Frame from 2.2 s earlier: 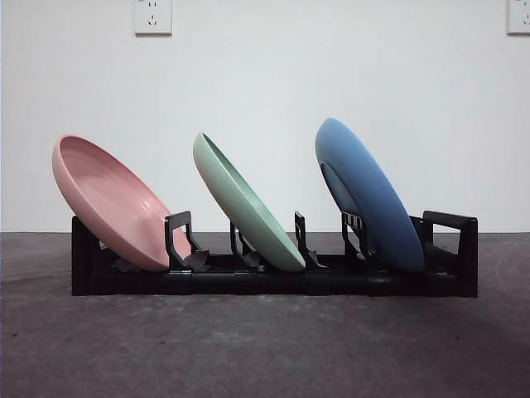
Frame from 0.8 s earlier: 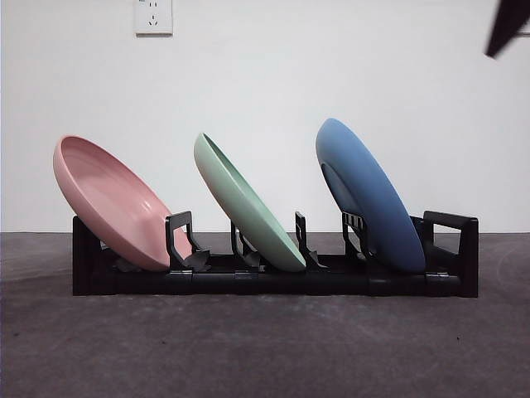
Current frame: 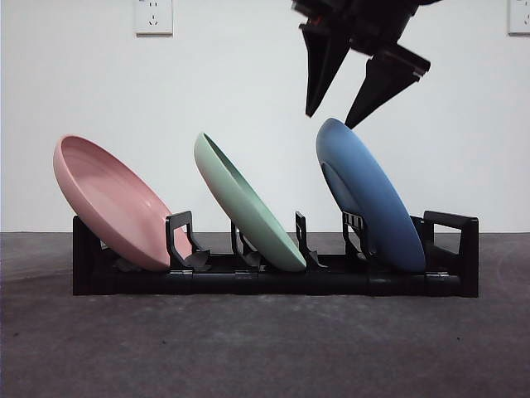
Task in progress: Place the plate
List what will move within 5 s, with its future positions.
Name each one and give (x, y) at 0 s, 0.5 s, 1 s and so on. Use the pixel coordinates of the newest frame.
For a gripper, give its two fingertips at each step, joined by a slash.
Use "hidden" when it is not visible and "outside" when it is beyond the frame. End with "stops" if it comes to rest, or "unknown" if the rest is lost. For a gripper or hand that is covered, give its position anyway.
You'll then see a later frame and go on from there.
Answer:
blue plate: (370, 196) (364, 170) (346, 78) (362, 2) (356, 75) (298, 212) (259, 315) (247, 333) stops
pink plate: (122, 203) (122, 203) (122, 203) (122, 203) (122, 203) (122, 203) (122, 203) (122, 203) (122, 203) (122, 203) (115, 192)
left gripper: outside outside outside outside outside outside outside outside outside (46, 137)/(89, 130) (57, 141)/(81, 142)
right gripper: (309, 116)/(347, 129) (314, 112)/(327, 111) (306, 68)/(316, 65) outside outside (256, 213)/(267, 199) (210, 346)/(223, 318) (210, 203)/(247, 192) outside outside outside

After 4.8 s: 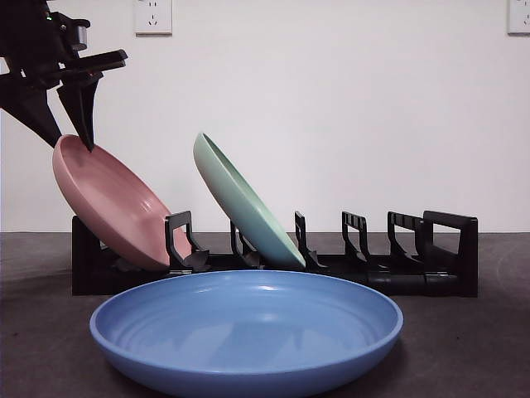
pink plate: (122, 203) (103, 173) (48, 117) (31, 75) (24, 118) (52, 195) (116, 252) (210, 303) (239, 315) stops
left gripper: (60, 150)/(91, 150) (51, 125)/(61, 128) (0, 75)/(1, 78) outside outside outside outside (89, 279)/(104, 277) (70, 306)/(126, 280) outside outside

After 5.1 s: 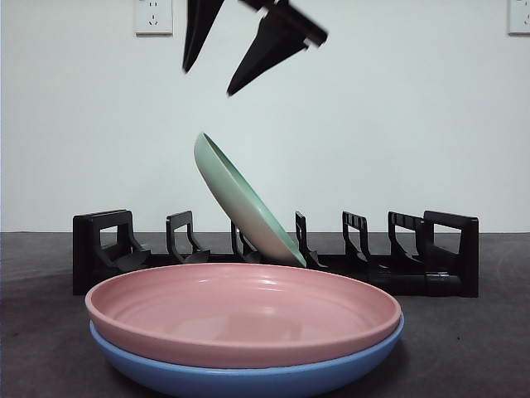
green plate: (248, 204) (248, 204) (248, 200) (263, 94) (260, 70) (238, 122) (233, 256) (241, 302) stops
right gripper: (185, 71)/(229, 95) (187, 145)/(226, 159) (194, 151)/(207, 147) (211, 42)/(222, 37) (211, 31)/(222, 26) (188, 88)/(201, 79) (163, 260)/(188, 238) (219, 243)/(253, 221) (352, 83)/(378, 86) (409, 79)/(415, 81) (411, 80)/(417, 83)

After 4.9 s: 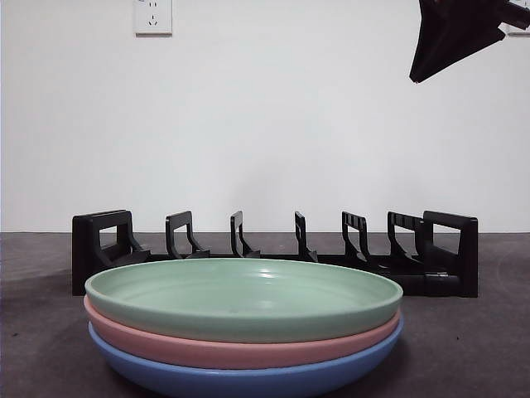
right gripper: (412, 80)/(417, 83) (409, 77)/(415, 80) (405, 69)/(411, 73) (403, 61)/(409, 66) outside outside outside outside outside outside outside

